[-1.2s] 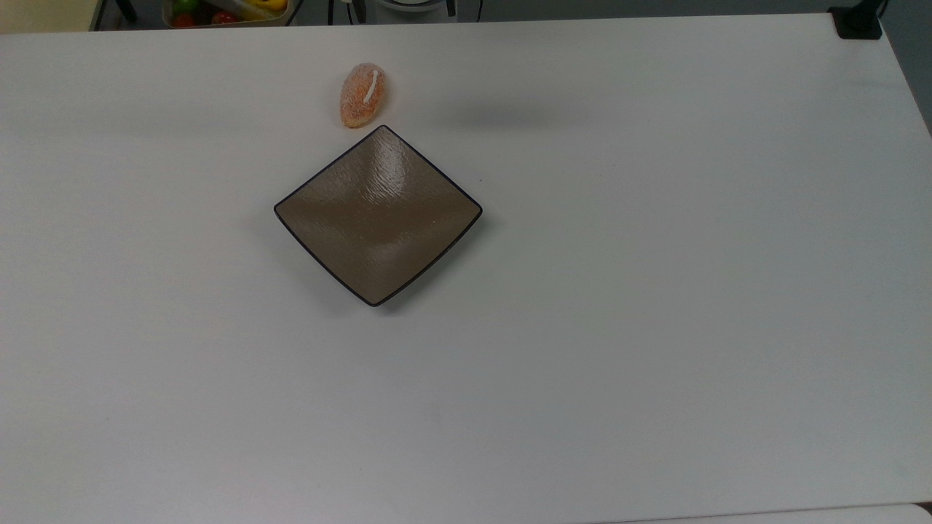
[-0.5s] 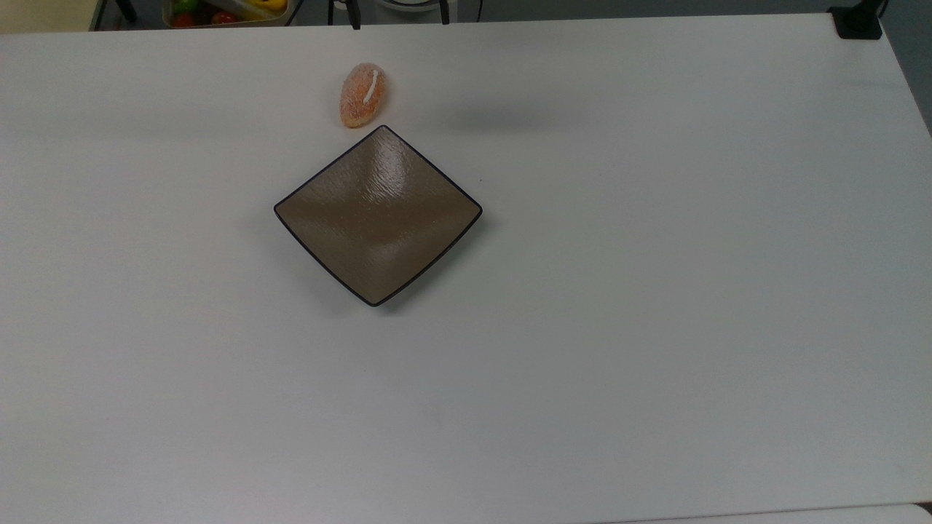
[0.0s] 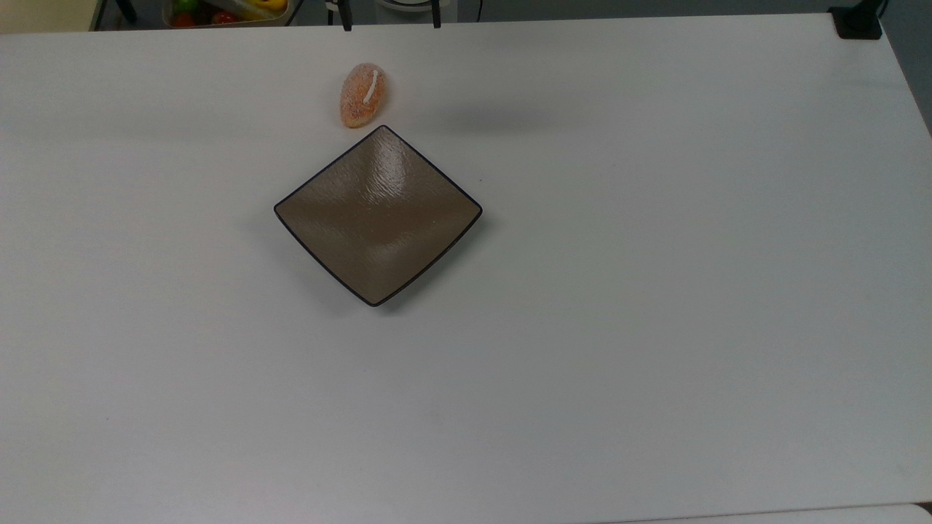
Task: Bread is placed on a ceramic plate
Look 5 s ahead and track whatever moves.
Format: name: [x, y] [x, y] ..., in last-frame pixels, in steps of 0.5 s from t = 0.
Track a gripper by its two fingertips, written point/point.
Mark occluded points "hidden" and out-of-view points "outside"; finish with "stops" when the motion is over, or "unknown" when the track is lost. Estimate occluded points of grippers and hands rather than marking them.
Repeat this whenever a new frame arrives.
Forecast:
oval bread roll: [363, 95] [363, 95] [363, 95] [363, 95] [363, 95] [362, 95] [361, 95] [354, 90] [342, 83] [347, 102] [373, 168]
robot gripper: [348, 31]/[437, 28] [325, 11]/[410, 12] outside [321, 50]/[388, 56] [327, 73]/[390, 78] [336, 83]/[387, 89] [350, 85]/[375, 91] [347, 81]/[363, 87] [336, 71]/[354, 78] [337, 85]/[359, 95] [361, 152]/[384, 163]

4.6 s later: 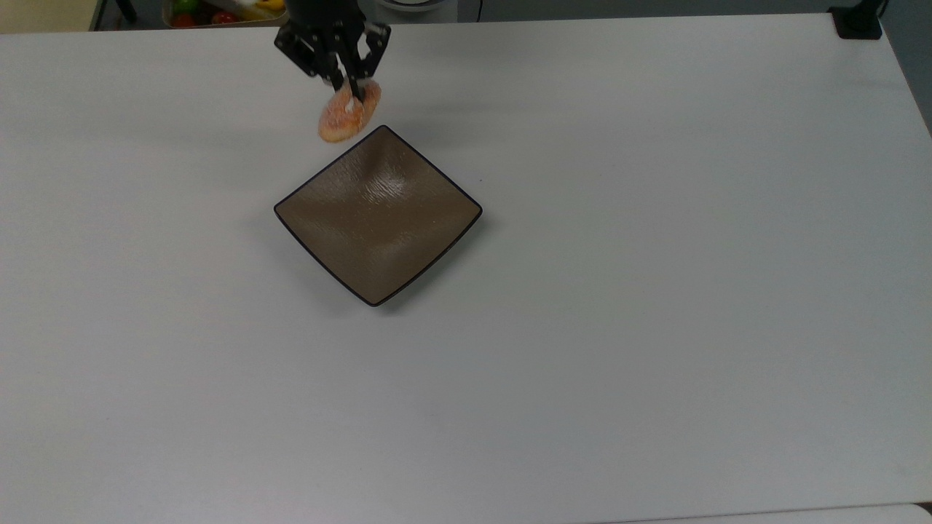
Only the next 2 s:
oval bread roll: [349, 109] [381, 188] [384, 210] stops
robot gripper: [338, 90]/[361, 102] [369, 174]/[392, 184] [347, 184]/[412, 189] [334, 146]/[407, 151] [322, 62]/[405, 78]

